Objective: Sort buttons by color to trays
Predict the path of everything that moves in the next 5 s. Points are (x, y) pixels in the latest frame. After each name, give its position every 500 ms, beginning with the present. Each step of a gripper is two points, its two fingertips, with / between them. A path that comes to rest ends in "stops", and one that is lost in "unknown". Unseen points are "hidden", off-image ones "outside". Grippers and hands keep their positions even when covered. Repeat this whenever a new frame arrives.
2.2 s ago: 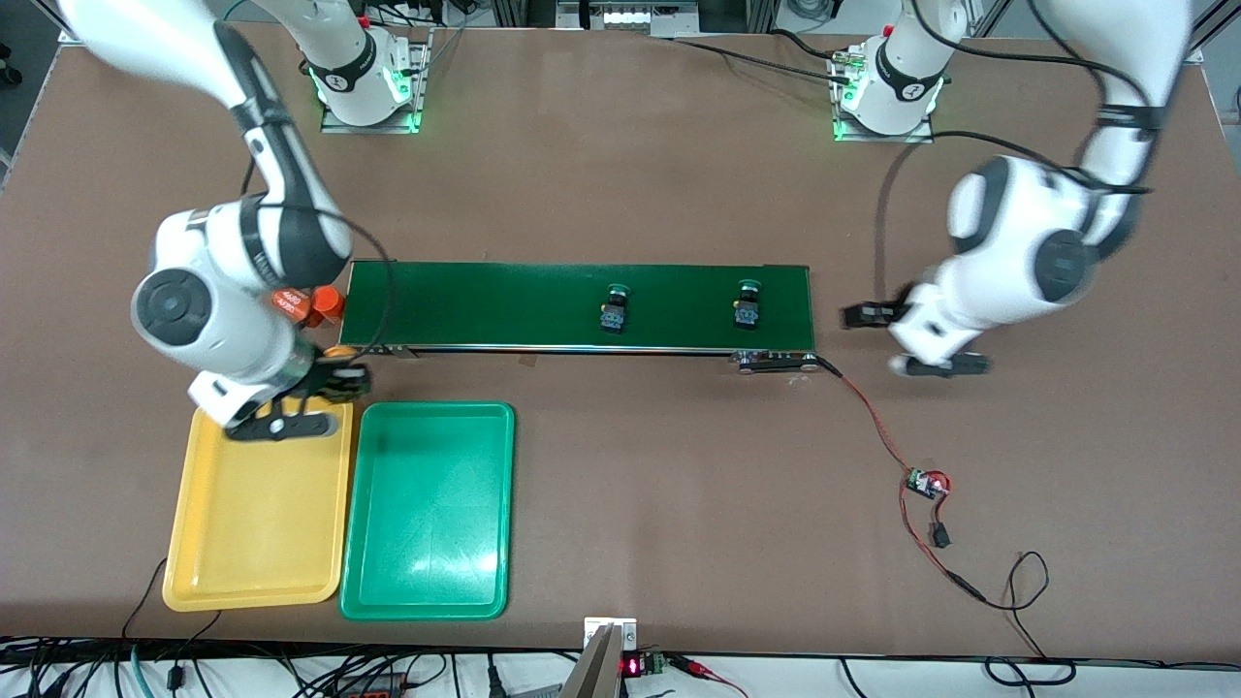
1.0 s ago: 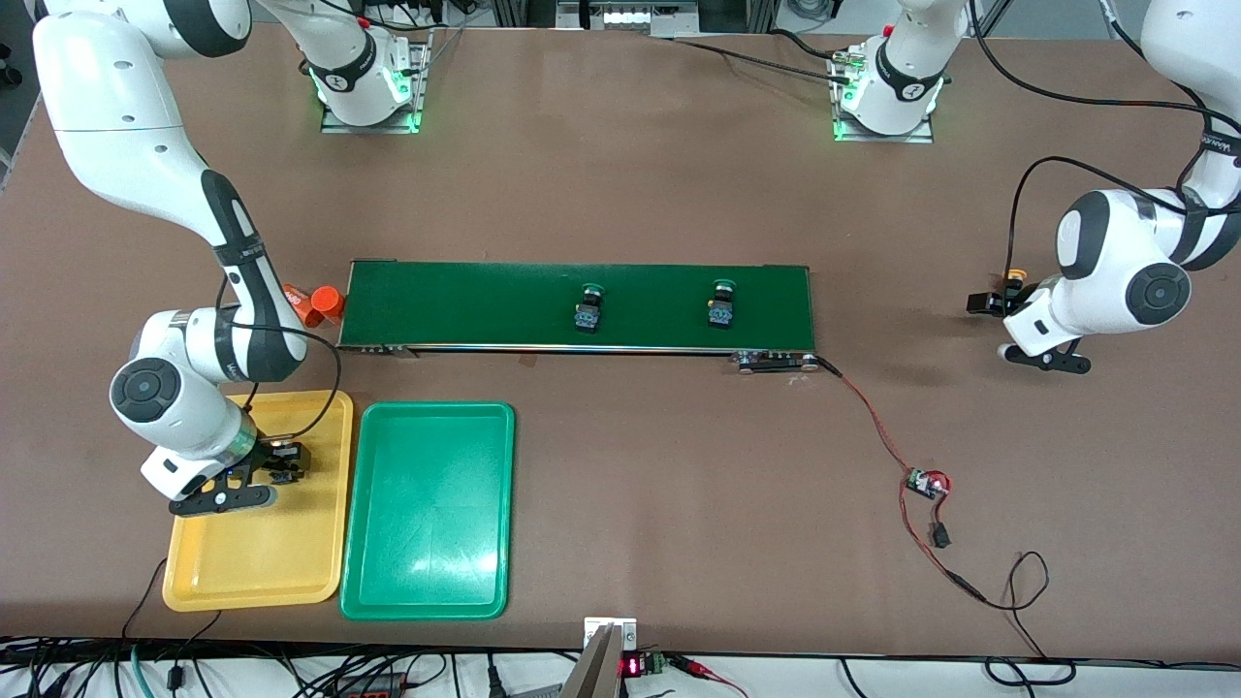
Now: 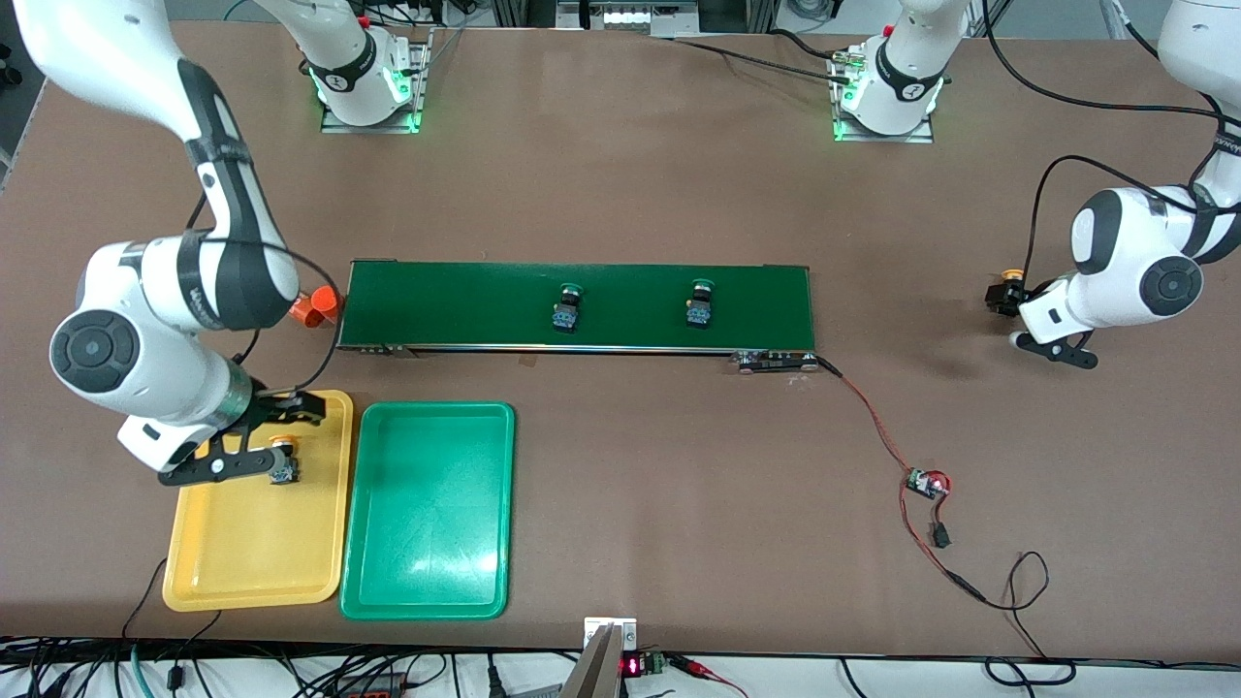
green push button: (566, 308) (555, 308) (545, 308) (533, 308) (523, 307) (512, 307) (502, 306) (491, 306) (481, 306) (470, 306) (463, 307)
green push button: (698, 302) (688, 302) (677, 302) (667, 302) (656, 302) (646, 302) (635, 302) (625, 302) (615, 302) (604, 302) (593, 302)
yellow push button: (1010, 293) (1010, 293) (1010, 293) (1014, 316) (921, 308) (829, 300) (786, 297) (774, 298) (762, 298) (753, 299) (742, 299)
robot's left gripper: (993, 301)/(1040, 315) (990, 286)/(1035, 301) (997, 292)/(1019, 300) (999, 332)/(1020, 341) (882, 343)/(903, 354) (791, 313)/(812, 320) (781, 297)/(802, 303) (763, 296)/(784, 303) (761, 307)/(807, 321) (885, 321)/(945, 325) (984, 339)/(1048, 333)
robot's right gripper: (253, 425)/(316, 417) (320, 378)/(382, 376) (365, 350)/(426, 349) (405, 341)/(463, 341) (410, 339)/(468, 339) (435, 341)/(492, 344) (436, 342)/(488, 348) (424, 313)/(475, 323) (419, 297)/(471, 307) (430, 296)/(479, 307) (449, 303)/(471, 307)

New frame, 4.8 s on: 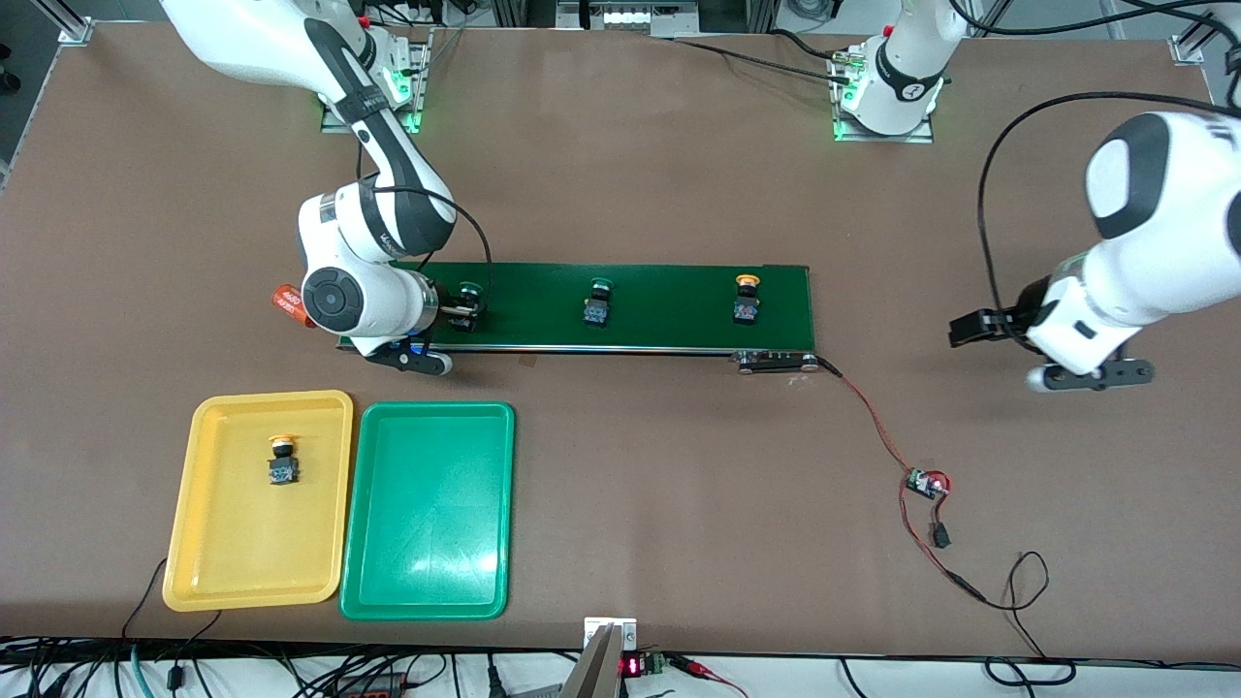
green push button: (465, 306) (459, 309) (439, 363) (418, 417) (402, 463) (403, 473) (405, 484) stops
green push button: (597, 302) (586, 302) (574, 302) (562, 302) (551, 302) (540, 302) (528, 302) (517, 302) (506, 302) (495, 302) (483, 303)
yellow push button: (747, 299) (735, 299) (723, 298) (712, 297) (700, 297) (690, 297) (680, 297) (669, 297) (658, 297) (646, 297) (633, 297)
robot's left gripper: (955, 340)/(1016, 336) (1030, 325)/(1101, 318) (1067, 297)/(1144, 291) (1078, 284)/(1156, 279) (1087, 289)/(1167, 284) (1086, 257)/(1166, 253) (1080, 260)/(1159, 257) (1084, 267)/(1164, 263) (1087, 268)/(1167, 264) (1094, 268)/(1173, 263) (1100, 269)/(1180, 263)
robot's right gripper: (442, 302)/(476, 308) (446, 307)/(468, 310) (398, 369)/(422, 368) (383, 453)/(407, 450) (384, 471)/(408, 468) (381, 485)/(417, 481) (363, 483)/(418, 476) (381, 425)/(440, 426) (441, 373)/(495, 376) (446, 338)/(498, 344) (453, 325)/(499, 330)

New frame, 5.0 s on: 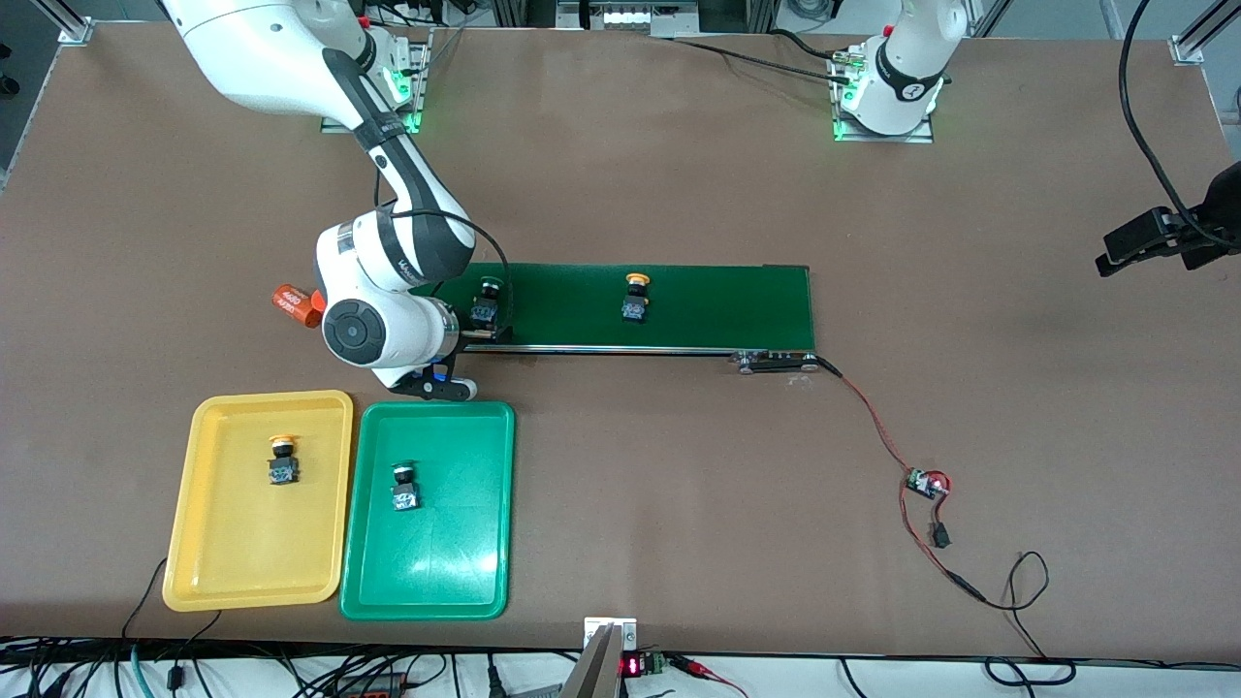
green push button: (485, 302) (466, 307) (438, 322) (386, 402) (411, 448) (437, 454) stops
yellow push button: (634, 297) (624, 297) (613, 297) (602, 297) (591, 297) (580, 297) (570, 297) (559, 297) (547, 297) (536, 296) (526, 295)
robot's right gripper: (452, 326)/(500, 331) (455, 320)/(473, 321) (426, 340)/(445, 341) (359, 434)/(381, 431) (394, 475)/(414, 472) (426, 473)/(447, 469) (402, 477)/(454, 468) (329, 424)/(391, 415) (329, 334)/(388, 325) (394, 260)/(447, 260) (459, 258)/(510, 262)

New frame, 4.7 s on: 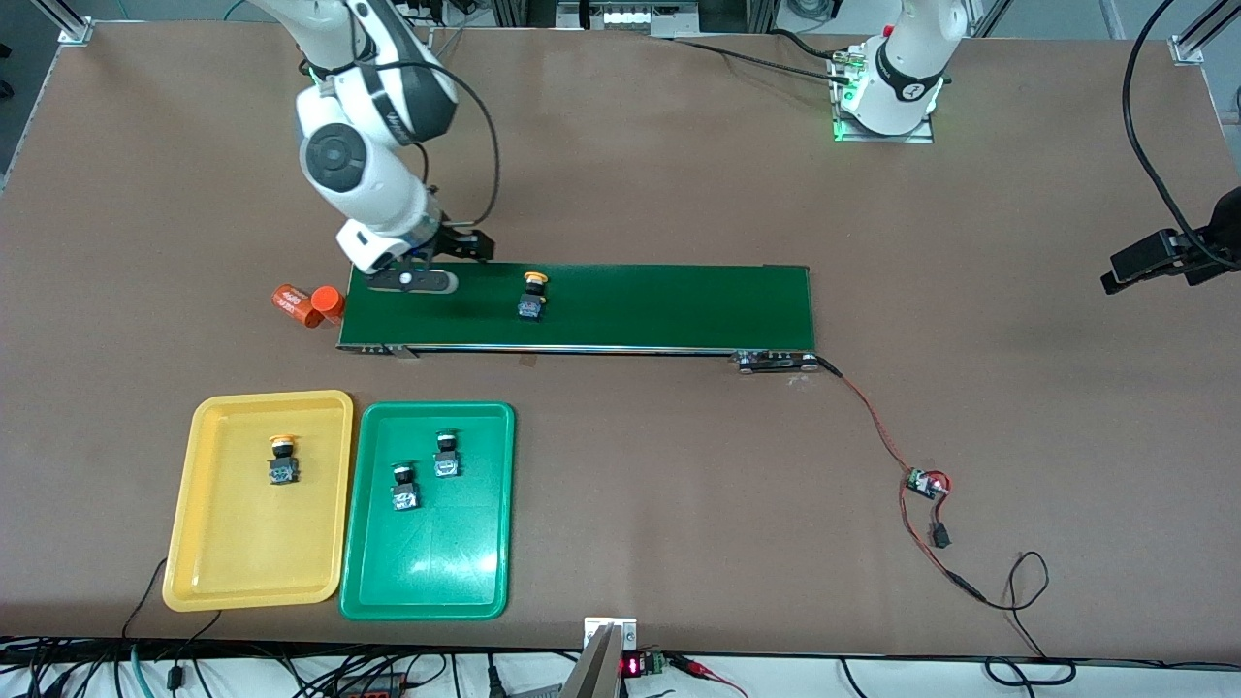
yellow push button: (531, 295) (521, 295) (510, 295) (500, 295) (465, 315) (380, 378) (324, 432) (320, 448) (316, 464) stops
robot's left gripper: (1106, 286)/(1182, 279) (1106, 286)/(1182, 279) (1106, 286)/(1182, 279) (1105, 286)/(1181, 279) (1105, 287)/(1181, 279) (1105, 287)/(1181, 279) (1098, 287)/(1174, 280) (1075, 267)/(1152, 263) stops
robot's right gripper: (429, 258)/(480, 260) (463, 266)/(514, 270) (470, 287)/(521, 291) (474, 301)/(514, 304) (467, 321)/(490, 322) (349, 399)/(376, 396) (300, 455)/(325, 452) (295, 470)/(319, 468) (291, 470)/(325, 467) (275, 474)/(332, 467) (181, 406)/(252, 394)

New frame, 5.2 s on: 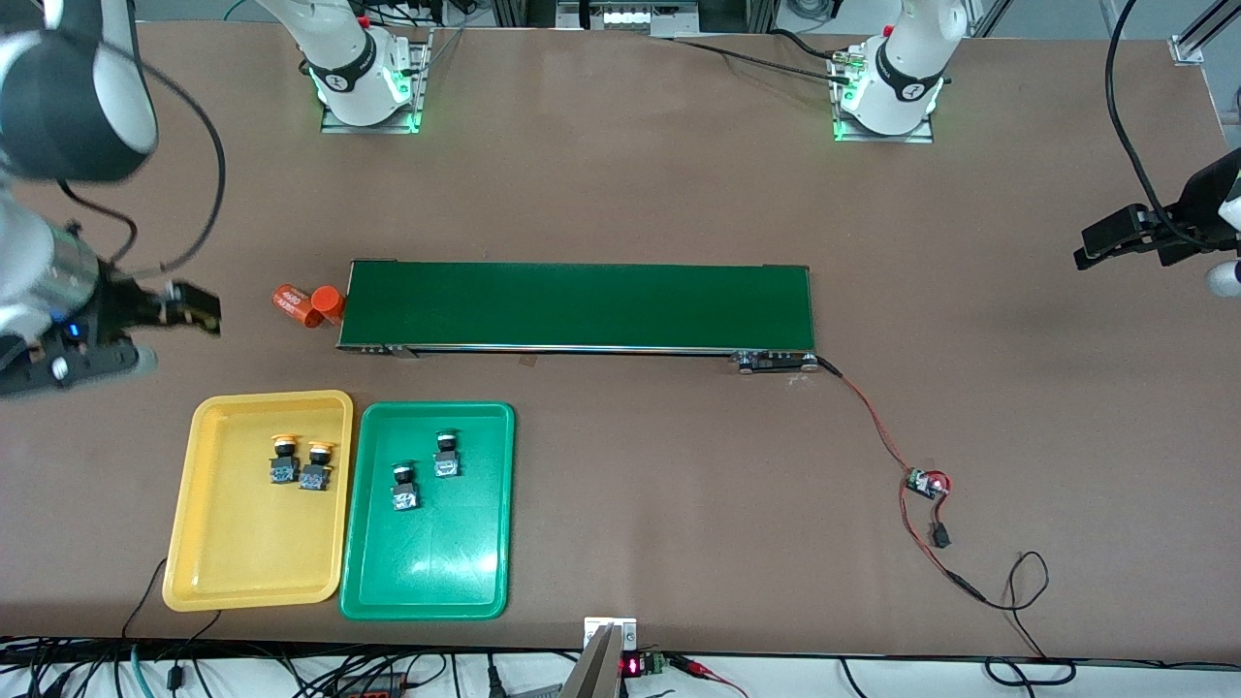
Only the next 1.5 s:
robot's right gripper: (134, 344)/(213, 328) (126, 233)/(202, 222) (132, 213)/(207, 208) (134, 247)/(208, 243)

